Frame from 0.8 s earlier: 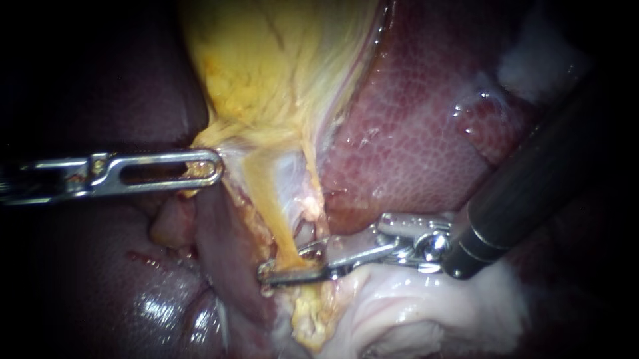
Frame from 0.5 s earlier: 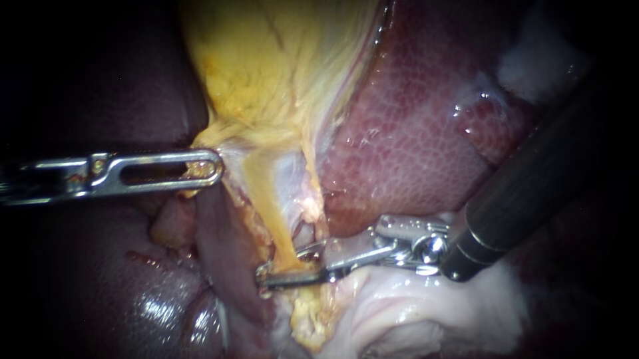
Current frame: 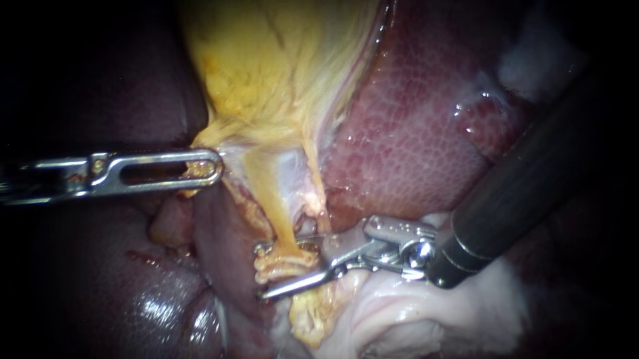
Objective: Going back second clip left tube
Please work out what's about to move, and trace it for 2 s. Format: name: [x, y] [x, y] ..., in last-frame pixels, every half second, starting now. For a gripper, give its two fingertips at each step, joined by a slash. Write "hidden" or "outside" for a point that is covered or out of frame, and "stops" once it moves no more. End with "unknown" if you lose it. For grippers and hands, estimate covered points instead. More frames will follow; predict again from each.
yellow gallbladder with duct: [283, 95] [283, 95] [283, 95] [286, 95] [300, 98]
white surgical clip: [286, 260] [287, 260] [289, 261] [293, 264] [302, 269]
left gripper: [222, 166]/[220, 172] [222, 166]/[220, 172] [222, 166]/[220, 172] [229, 172]/[227, 178] [268, 183]/[266, 189]
right gripper: [255, 248]/[261, 296] [279, 239]/[279, 288] [308, 226]/[309, 276] [363, 191]/[375, 246] [386, 178]/[399, 235]

